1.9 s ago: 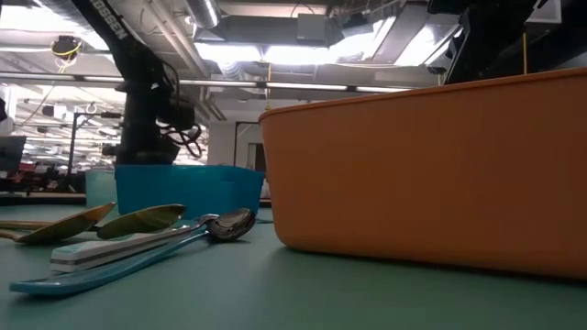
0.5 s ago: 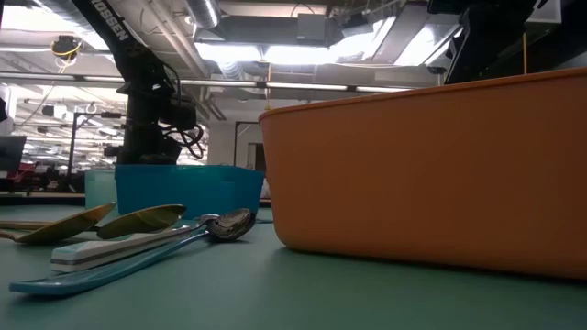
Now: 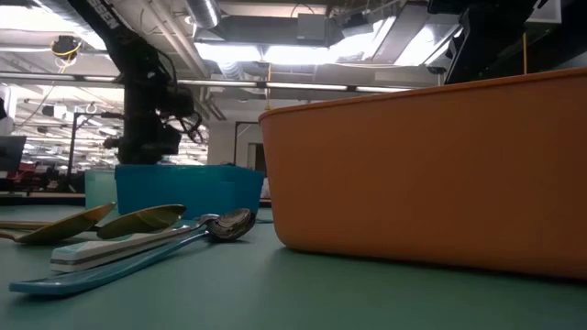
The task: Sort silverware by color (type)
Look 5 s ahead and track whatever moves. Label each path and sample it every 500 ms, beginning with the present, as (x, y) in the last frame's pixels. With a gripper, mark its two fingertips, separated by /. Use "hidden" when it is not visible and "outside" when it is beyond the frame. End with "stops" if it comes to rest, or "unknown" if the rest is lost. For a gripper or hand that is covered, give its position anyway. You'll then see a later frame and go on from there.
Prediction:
robot's left gripper: (137, 185)/(142, 186) (162, 152)/(167, 151) (178, 137)/(181, 135) (198, 123)/(200, 120) (199, 119)/(200, 116) stops
robot's right gripper: (447, 79)/(442, 86) (446, 79)/(441, 87) (440, 81)/(436, 87) (426, 74)/(420, 79) (447, 112)/(437, 112) (478, 172)/(461, 168) (477, 197)/(459, 191) (480, 216)/(461, 209) (487, 232)/(467, 225) (483, 231)/(481, 230) (449, 200)/(449, 200)

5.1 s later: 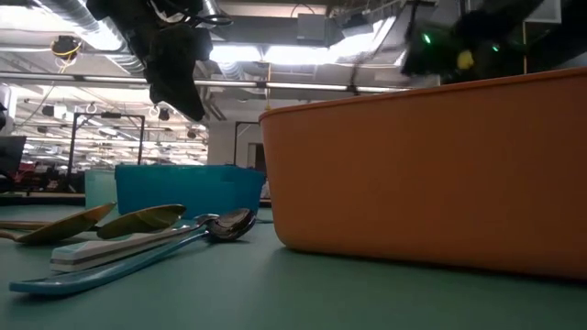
gray-handled utensil: hidden (324, 71) (268, 72) (215, 128) (202, 162) (205, 167) (205, 169) hidden hidden hidden hidden
robot's left gripper: (200, 118)/(201, 115) (198, 100)/(199, 95) (185, 52)/(185, 45) stops
robot's right gripper: (435, 187)/(434, 186) (321, 67)/(321, 67) (254, 48)/(254, 48) (198, 102)/(198, 102) (202, 159)/(202, 159) (203, 162)/(203, 162) (203, 162)/(204, 162) (203, 164)/(204, 160) (203, 164)/(204, 160) (203, 156)/(204, 152) (248, 96)/(250, 92)

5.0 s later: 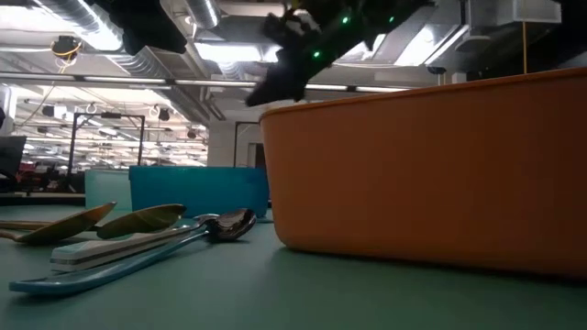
gray-handled utensil: hidden hidden hidden hidden hidden hidden hidden hidden hidden (251, 99) (207, 135)
robot's right gripper: (248, 96)/(250, 92) (305, 126)/(310, 126) (344, 164)/(351, 164) (354, 186)/(361, 186) (355, 197)/(362, 197) (356, 212)/(364, 212) (358, 214)/(360, 214) (349, 199)/(349, 199) (292, 125)/(292, 125) (247, 93)/(247, 93) (214, 132)/(214, 132)

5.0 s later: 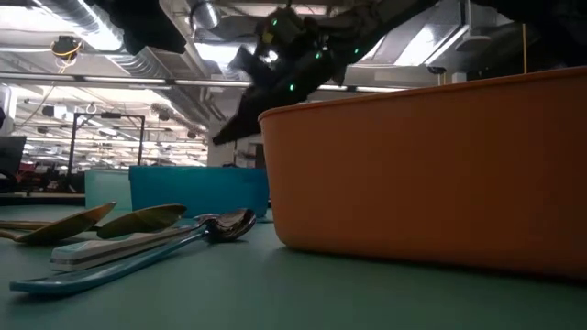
gray-handled utensil: (207, 135) (195, 162) hidden hidden hidden hidden hidden hidden hidden hidden hidden
robot's right gripper: (214, 132)/(214, 132) (210, 163)/(210, 163) (211, 185)/(211, 185) (206, 181)/(206, 181) (206, 182)/(206, 181) (206, 183)/(206, 179) (203, 149)/(203, 147) (248, 113)/(245, 117) (306, 114)/(302, 122) (316, 164)/(311, 168) (311, 197)/(307, 197)

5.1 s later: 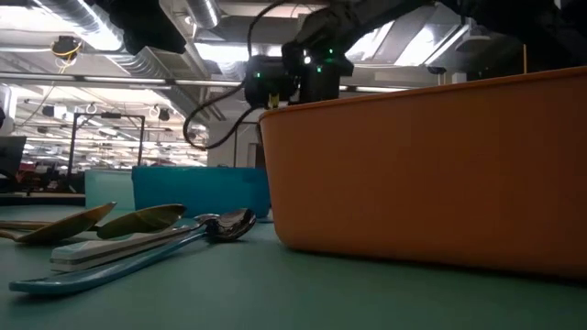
teal-handled spoon: (299, 219) (299, 219) (299, 219) (297, 218) hidden (229, 96) (187, 61) (182, 56) stops
robot's left gripper: (184, 51)/(185, 45) (184, 51)/(185, 45) (184, 51)/(185, 45) (185, 51)/(185, 45) (184, 51)/(185, 45) (183, 50)/(185, 42) (179, 44)/(182, 34) (170, 58)/(173, 49) (171, 65)/(174, 57) (172, 64)/(173, 64) (173, 63)/(173, 63)
robot's right gripper: (309, 205)/(305, 204) (309, 217)/(305, 215) (309, 217)/(308, 217) (314, 209)/(314, 209) (308, 160)/(308, 160) (232, 95)/(232, 95) (193, 57)/(193, 57) (187, 49)/(187, 49) stops

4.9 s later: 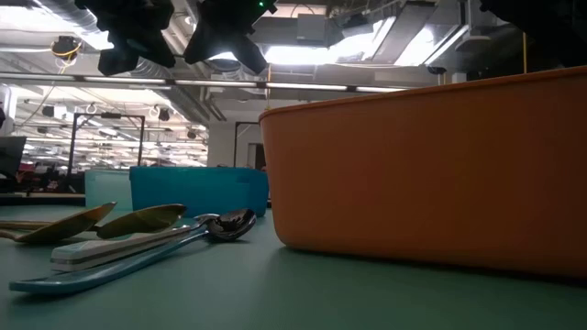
teal-handled spoon: (185, 55) (183, 55) (153, 88) (130, 134) hidden hidden hidden hidden hidden hidden hidden
robot's left gripper: (173, 64)/(173, 64) (175, 67)/(175, 67) (154, 101)/(154, 101) (129, 143)/(129, 143) (124, 175)/(124, 175) (111, 187)/(111, 187) stops
robot's right gripper: (189, 50)/(189, 49) (189, 51)/(187, 44) (233, 49)/(230, 44) (266, 71)/(263, 68) (256, 65)/(254, 63) (255, 64)/(253, 63) (255, 64)/(253, 63) (263, 69)/(260, 68) (301, 85)/(297, 85) (339, 88)/(334, 88) (350, 70)/(347, 72)

